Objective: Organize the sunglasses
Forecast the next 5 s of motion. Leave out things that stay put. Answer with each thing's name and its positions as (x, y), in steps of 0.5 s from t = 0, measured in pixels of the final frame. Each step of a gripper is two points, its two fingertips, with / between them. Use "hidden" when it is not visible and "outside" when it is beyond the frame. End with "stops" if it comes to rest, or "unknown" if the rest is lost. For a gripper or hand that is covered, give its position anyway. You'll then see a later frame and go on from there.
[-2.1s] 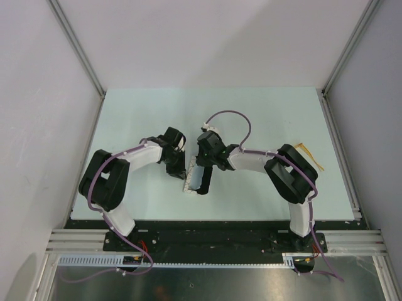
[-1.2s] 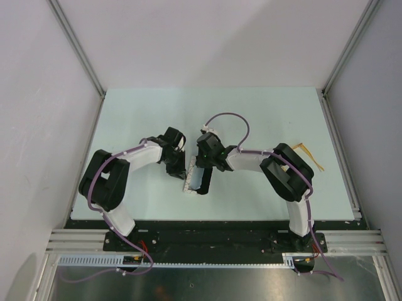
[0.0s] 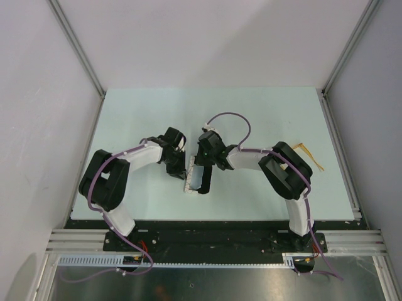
robot's left gripper: (185, 178)/(186, 178) (184, 178)/(186, 178) (180, 172)/(186, 171) (179, 167)/(194, 166) (185, 173)/(194, 173) (184, 171)/(192, 171) (182, 167)/(192, 165) (177, 154)/(194, 151) (170, 148)/(189, 145) (163, 146)/(183, 144) (162, 146)/(181, 143)
robot's right gripper: (196, 162)/(196, 162) (196, 161)/(196, 161) (200, 155)/(202, 155) (223, 141)/(230, 142) (269, 138)/(276, 142) (279, 153)/(286, 157) (277, 161)/(288, 168) (282, 161)/(289, 172) (284, 169)/(286, 180) (285, 164)/(285, 174) (283, 165)/(282, 173)

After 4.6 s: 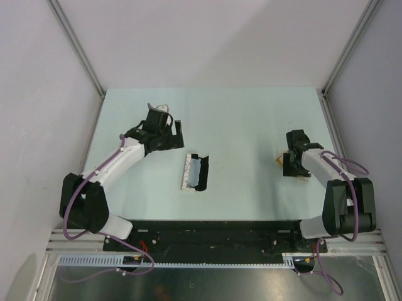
yellow sunglasses: (299, 161) (299, 155) (299, 153) (300, 152) (298, 152) (296, 152) (264, 132) (227, 121) (208, 140) (204, 154) (202, 153)
robot's left gripper: (162, 146)/(182, 143) (161, 146)/(181, 143) (160, 147)/(179, 144) (159, 147)/(179, 144) (158, 147)/(177, 143) (160, 147)/(179, 143) (169, 134)/(187, 131) (179, 109)/(195, 109) (181, 101)/(190, 104) (184, 124)/(192, 127) (179, 121)/(190, 122)
robot's right gripper: (286, 163)/(286, 173) (282, 164)/(282, 172) (289, 155)/(287, 170) (288, 148)/(285, 161) (283, 155)/(282, 157) (280, 153)/(280, 153) (263, 138)/(263, 138) (221, 139)/(221, 139) (211, 139)/(211, 139) (216, 131)/(216, 131) (212, 129)/(212, 129)

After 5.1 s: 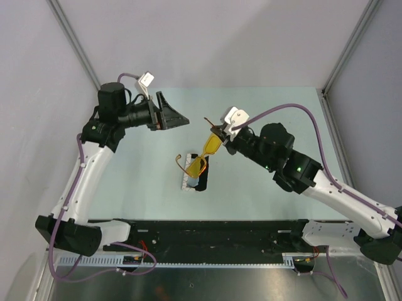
yellow sunglasses: (202, 154) (200, 145) (200, 145) (200, 148) (203, 144) (202, 125) (201, 131) (202, 134) (203, 116) (191, 100) (192, 109)
robot's left gripper: (178, 122)/(189, 121) (197, 139)/(198, 140) (201, 143)/(201, 144) (203, 148)/(203, 148) (205, 145)/(205, 145) (200, 120)/(200, 120) (202, 129)/(202, 129) (203, 132)/(203, 132) (203, 112)/(203, 112) (190, 98)/(190, 98) (192, 110)/(192, 110)
robot's right gripper: (212, 127)/(212, 127) (210, 117)/(210, 117) (208, 117)/(208, 117) (206, 119)/(206, 119) (203, 124)/(212, 112) (219, 127)/(237, 108) (225, 91)/(225, 91) (205, 106)/(205, 106) (225, 109)/(225, 109) (204, 141)/(204, 141) (193, 126)/(193, 126)

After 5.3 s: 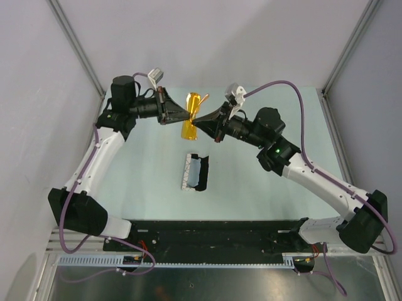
yellow sunglasses: (192, 116) (192, 119) (189, 122) (185, 125) (182, 127) (180, 129) (179, 128) (178, 128) (179, 126) (186, 130) (202, 120)
robot's left gripper: (192, 116)/(192, 116) (193, 119)/(193, 119) (192, 120)/(192, 120) (185, 125)/(185, 125) (181, 127)/(181, 127) (179, 129)/(179, 129) (177, 128)/(177, 128) (176, 128)/(176, 128) (175, 129)/(177, 128) (166, 130)/(183, 124) (159, 126)/(177, 120)
robot's right gripper: (192, 121)/(192, 121) (189, 121)/(189, 121) (189, 113)/(193, 109) (195, 110)/(204, 107) (181, 126)/(190, 123) (181, 124)/(188, 122) (181, 125)/(186, 124) (179, 125)/(183, 124) (181, 125)/(181, 125) (189, 128)/(189, 128) (202, 121)/(202, 121)

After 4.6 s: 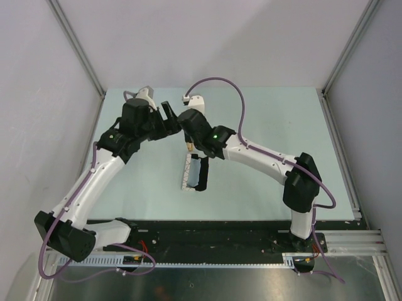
yellow sunglasses: (188, 130) (204, 119) (198, 115) (197, 119) (196, 120) (197, 119) (197, 120) (196, 120) (195, 117) (195, 110) (195, 109)
robot's left gripper: (166, 130)/(183, 124) (159, 124)/(177, 118) (180, 110)/(189, 112) (187, 111)/(190, 112) (190, 112)/(191, 113) (190, 115)/(191, 115) (191, 114)/(191, 115) (191, 114)/(191, 114) (191, 112)/(191, 112) (190, 106)/(190, 106) (190, 105)/(190, 105)
robot's right gripper: (190, 129)/(190, 129) (205, 117)/(205, 117) (197, 112)/(197, 112) (196, 116)/(196, 116) (194, 117)/(194, 117) (195, 115)/(195, 115) (193, 117)/(193, 117) (193, 117)/(193, 117) (196, 115)/(197, 113) (202, 111)/(203, 107) (206, 114)/(208, 107)

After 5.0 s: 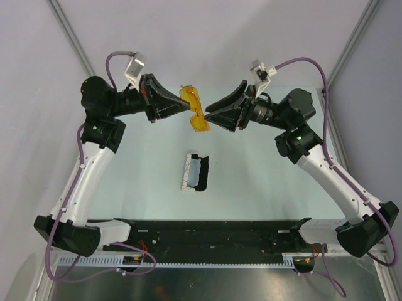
yellow sunglasses: (195, 108) (195, 110) (196, 111) (197, 111) (197, 111) (196, 116) (195, 131) (195, 146) (194, 157) (193, 162) (193, 166)
robot's left gripper: (190, 104)/(190, 104) (191, 104)/(191, 104) (192, 107)/(192, 107) (193, 107)/(193, 107) (193, 107)/(193, 107) (189, 104)/(191, 112) (172, 119)/(178, 120) (170, 171)/(176, 165) (170, 179)/(173, 175) (176, 178)/(179, 175) (177, 178)/(180, 175)
robot's right gripper: (204, 116)/(206, 108) (192, 119)/(194, 111) (192, 115)/(194, 110) (194, 113)/(195, 111) (195, 113)/(195, 113) (196, 111)/(196, 111) (195, 122)/(195, 122) (191, 147)/(191, 147) (192, 159)/(192, 159) (191, 161)/(191, 161) (192, 165)/(192, 165)

